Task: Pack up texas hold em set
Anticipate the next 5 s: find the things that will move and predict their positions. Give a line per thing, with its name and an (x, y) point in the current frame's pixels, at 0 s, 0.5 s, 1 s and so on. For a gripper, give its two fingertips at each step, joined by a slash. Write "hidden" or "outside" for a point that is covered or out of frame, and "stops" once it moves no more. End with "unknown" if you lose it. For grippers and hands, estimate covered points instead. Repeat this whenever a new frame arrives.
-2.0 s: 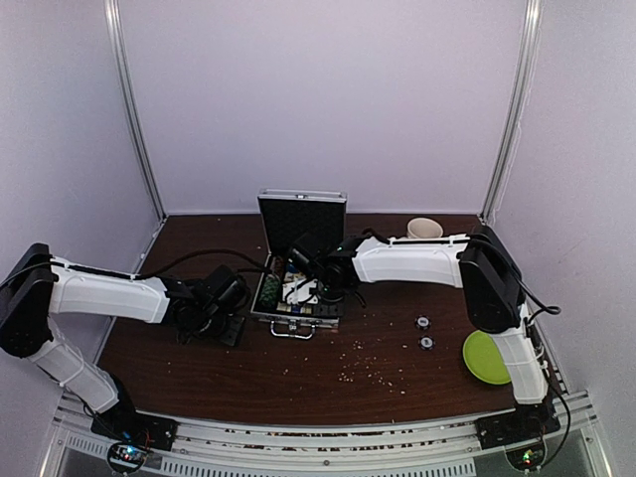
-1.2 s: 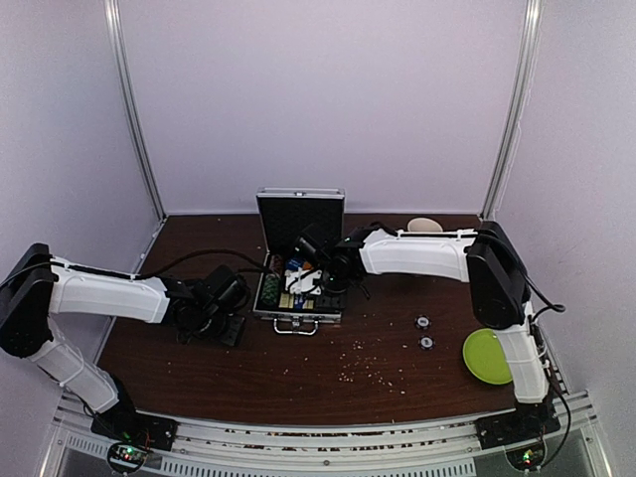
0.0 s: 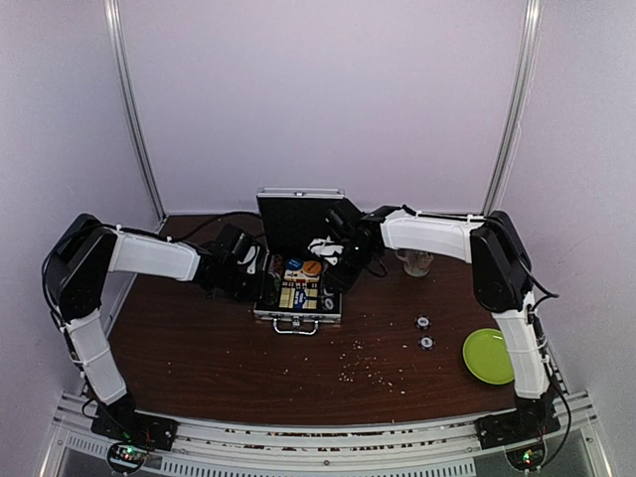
left gripper: (273, 303)/(276, 281) (259, 304)/(262, 285) (261, 307)/(263, 288) stops

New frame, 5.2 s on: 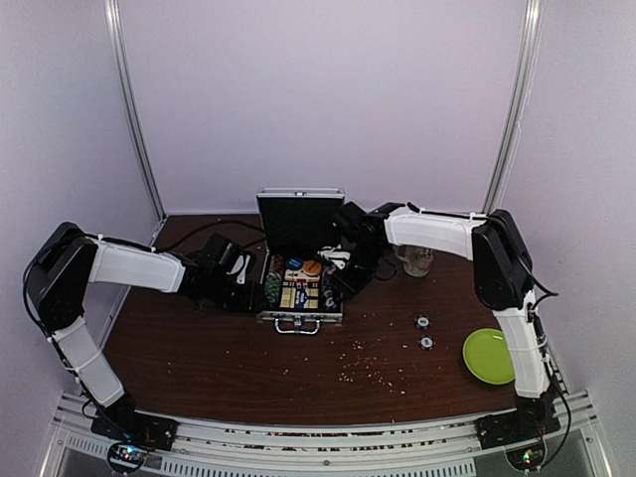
left gripper: (262, 308)/(264, 290) (262, 308)/(264, 290) (262, 308)/(264, 290) (262, 309)/(264, 291) (262, 310)/(264, 292) (261, 311)/(262, 295) (257, 312)/(258, 299) (249, 305)/(250, 296) (247, 309)/(248, 301) stops
right gripper: (332, 295)/(341, 299) (328, 299)/(336, 303) (327, 296)/(335, 300) (327, 295)/(335, 298) (326, 295)/(334, 299) (328, 294)/(337, 298) (341, 297)/(350, 301) (393, 325)/(406, 324) (416, 324)/(428, 324) (415, 326)/(426, 326) (413, 331)/(423, 331)

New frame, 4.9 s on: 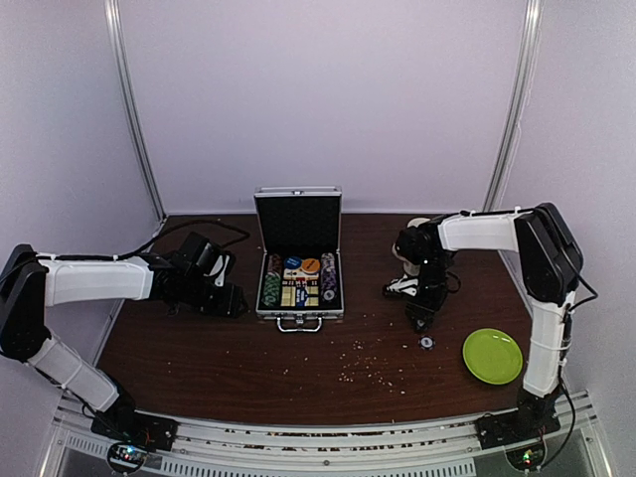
purple poker chip: (420, 324) (407, 339) (407, 340) (423, 332) (428, 339) (426, 342) (424, 345) (425, 347) (413, 345) (381, 332) (352, 300)
purple poker chip: (426, 343) (426, 343) (426, 343) (428, 343) (428, 344) (427, 345) (425, 347) (425, 348) (413, 346) (381, 333) (352, 301)
right gripper: (414, 329)/(424, 329) (402, 344)/(411, 343) (402, 344)/(412, 344) (418, 336)/(428, 336) (422, 343)/(433, 343) (420, 348)/(431, 348) (418, 353)/(429, 353) (419, 352)/(430, 352) (408, 350)/(418, 350) (376, 337)/(386, 337) (348, 304)/(357, 305)

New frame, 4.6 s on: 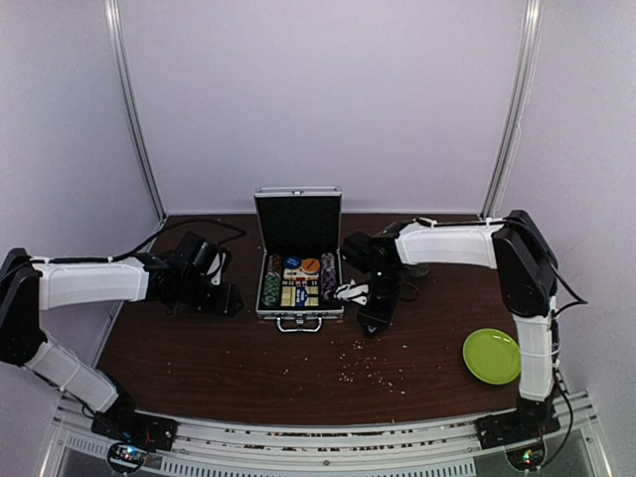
aluminum poker case: (299, 255) (299, 255) (299, 255) (299, 255) (299, 255) (299, 255) (299, 255) (299, 255) (299, 255) (299, 265) (300, 282)
purple poker chip: (372, 329) (345, 289) hidden hidden hidden hidden (329, 298) stops
purple poker chip: (372, 330) (345, 290) hidden hidden hidden hidden (329, 300) stops
left gripper: (242, 309)/(242, 301) (241, 310)/(241, 302) (237, 313)/(237, 305) (237, 315)/(237, 307) (237, 315)/(237, 307) (237, 317)/(237, 309) (231, 287)/(232, 279) (234, 197)/(234, 191) (264, 173)/(264, 168) (267, 203)/(267, 199) (263, 248)/(263, 243)
right gripper: (367, 334)/(377, 334) (341, 292)/(350, 293) (321, 304)/(331, 306) (321, 303)/(331, 305) (319, 301)/(329, 303) (319, 301)/(330, 303) (344, 255)/(358, 260) (350, 184)/(372, 192) (329, 185)/(347, 192) (329, 204)/(344, 210) (340, 251)/(352, 253)

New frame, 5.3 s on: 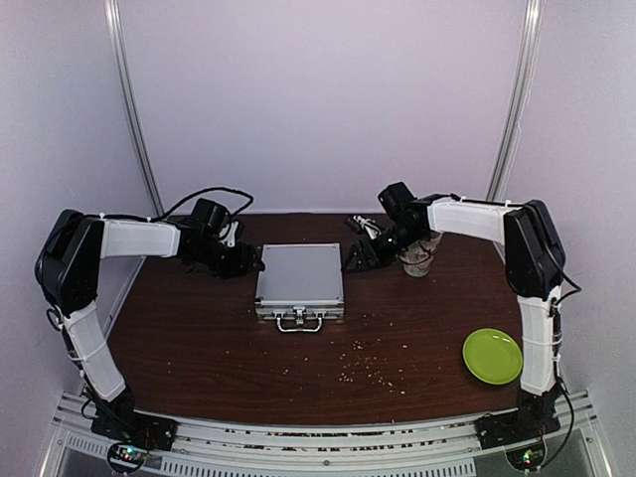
aluminum poker case: (300, 283) (300, 283) (299, 286) (291, 303) stops
left gripper: (263, 270)/(263, 265) (270, 274)/(270, 269) (272, 282)/(272, 278) (266, 306)/(266, 301) (261, 327)/(262, 322) (274, 339)/(276, 333) (288, 351)/(290, 344) (295, 352)/(296, 345) (301, 332)/(303, 326) (296, 334)/(298, 327) (284, 347)/(289, 335)
right gripper: (342, 270)/(351, 271) (330, 285)/(333, 289) (331, 299)/(335, 302) (325, 332)/(331, 335) (340, 320)/(345, 323) (327, 312)/(331, 316) (313, 304)/(318, 308) stops

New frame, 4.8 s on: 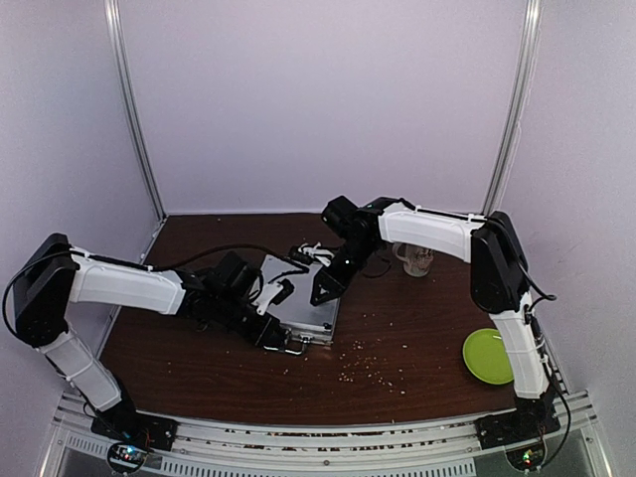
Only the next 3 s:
left gripper: (284, 347)/(289, 335) (284, 349)/(290, 336) (284, 350)/(290, 337) (279, 349)/(286, 336) (263, 327)/(268, 318) (227, 281)/(234, 265) (202, 248)/(211, 227)
right gripper: (310, 302)/(315, 306) (309, 302)/(314, 306) (308, 302)/(313, 306) (307, 302)/(312, 306) (320, 299)/(326, 304) (402, 253)/(416, 269) (459, 221)/(479, 244)

